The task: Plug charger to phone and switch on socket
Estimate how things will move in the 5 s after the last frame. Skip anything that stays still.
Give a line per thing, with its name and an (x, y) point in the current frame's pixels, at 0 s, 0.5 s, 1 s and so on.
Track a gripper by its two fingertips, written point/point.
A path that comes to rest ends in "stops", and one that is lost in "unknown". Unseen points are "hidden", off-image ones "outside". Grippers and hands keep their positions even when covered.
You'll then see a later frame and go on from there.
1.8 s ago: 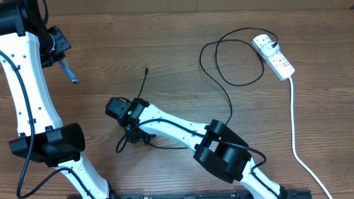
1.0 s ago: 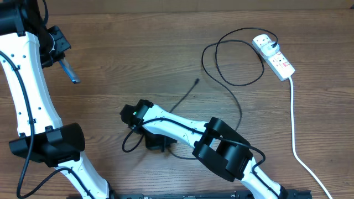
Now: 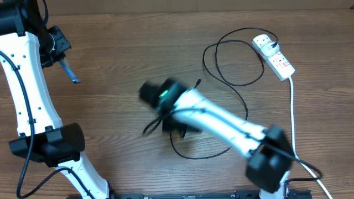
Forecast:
blue Galaxy smartphone: (65, 65) (66, 65) (66, 65) (66, 65) (67, 65) (90, 42) (106, 32) (112, 32) (125, 33) (129, 33) (128, 33)
black charger cable: (223, 88) (223, 88) (223, 88) (223, 88) (223, 88) (220, 86) (214, 91) (209, 90) (209, 87) stops
robot's left gripper: (60, 59)/(61, 58) (61, 58)/(61, 58) (61, 58)/(61, 58) (61, 58)/(61, 58) (63, 58)/(63, 58) (91, 37)/(91, 37) (109, 25)/(109, 25) (113, 29)/(113, 29) (126, 27)/(126, 27) (130, 28)/(130, 28) (130, 29)/(130, 29)
robot's right gripper: (177, 127)/(198, 127) (198, 67)/(214, 76) (194, 82)/(205, 89) (196, 86)/(200, 88) (195, 86)/(195, 86) (180, 77)/(180, 77) (143, 99)/(143, 99) (135, 97)/(135, 97) (143, 83)/(143, 83) (142, 86)/(142, 86) (146, 83)/(146, 83)

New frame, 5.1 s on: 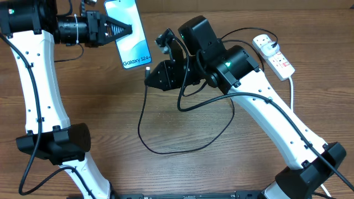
blue Galaxy smartphone: (128, 33) (100, 45) (96, 47) (96, 48) (96, 49) (96, 50) stops
black charger cable: (209, 86) (213, 85) (213, 85) (213, 85) (213, 85) (213, 85) (214, 85) (214, 86) (219, 90) (225, 95) (230, 99)
robot's left gripper: (128, 30)/(128, 30) (94, 44)/(95, 44) (92, 46)/(92, 45) (92, 47)/(92, 47) (92, 48)/(92, 48) (92, 49)/(92, 49) stops
robot's right gripper: (150, 83)/(150, 83) (177, 102)/(177, 102) (177, 128)/(192, 129) (172, 155)/(188, 153) (172, 151)/(193, 145) (158, 85)/(184, 87) (151, 70)/(169, 74) (161, 83)/(173, 87) (178, 99)/(178, 99) (179, 128)/(179, 128) (182, 132)/(190, 129)

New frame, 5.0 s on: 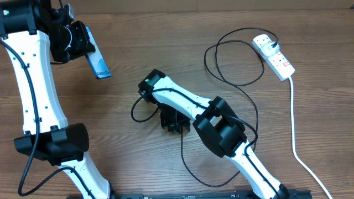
blue Galaxy smartphone: (97, 52) (97, 52) (97, 52) (97, 53) (105, 47) (120, 41) (135, 37) (141, 36) stops
black charger cable: (230, 99) (230, 99) (230, 99) (230, 99) (228, 98) (224, 95) (218, 92) (216, 91) (215, 89) stops
robot's left gripper: (92, 51)/(92, 51) (92, 51)/(92, 51) (92, 51)/(92, 51) (92, 51)/(92, 51) (102, 46)/(102, 46) (123, 33)/(123, 33) (138, 31)/(138, 31) (143, 32)/(143, 32) stops
robot's right gripper: (182, 132)/(190, 129) (173, 117)/(185, 115) (178, 121)/(188, 120) (180, 119)/(181, 119) (179, 119)/(179, 119) (174, 102)/(174, 102) (160, 100)/(160, 100) (163, 92)/(163, 92) (161, 91)/(161, 91) (159, 90)/(159, 90) (159, 87)/(159, 87)

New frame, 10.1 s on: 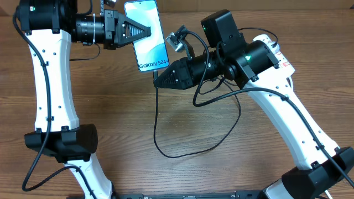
robot's right gripper: (157, 84)/(157, 84) (159, 80)/(160, 80) (159, 80)/(159, 80) (158, 76)/(158, 76) (156, 77)/(166, 75) (169, 82)/(191, 81) (157, 90)/(165, 88) (158, 83)/(163, 82) (160, 79)/(162, 79) (160, 79)/(161, 79) (159, 77)/(159, 77)

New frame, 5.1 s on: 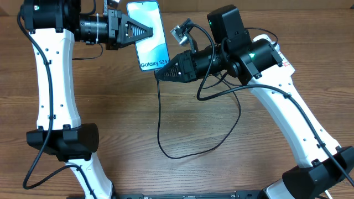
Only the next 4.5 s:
blue Galaxy smartphone: (148, 36) (146, 39) (152, 51) (163, 68) (169, 79) (168, 80) stops
black charger cable: (215, 88) (214, 88) (213, 90) (213, 94) stops
robot's left gripper: (151, 33)/(151, 33) (151, 34)/(151, 34) (143, 46)/(143, 46) (162, 65)/(162, 65) (170, 77)/(170, 77) (162, 78)/(167, 77) (150, 78)/(165, 78) (121, 34)/(148, 30) (105, 20)/(135, 17) (105, 20)/(135, 17)
robot's right gripper: (159, 76)/(159, 76) (155, 77)/(168, 77) (174, 80)/(200, 81) (199, 69)/(227, 76) (204, 68)/(232, 76) (205, 70)/(232, 77) (211, 68)/(239, 77) (272, 49)/(295, 66) (296, 42)/(316, 59) (286, 54)/(305, 70)

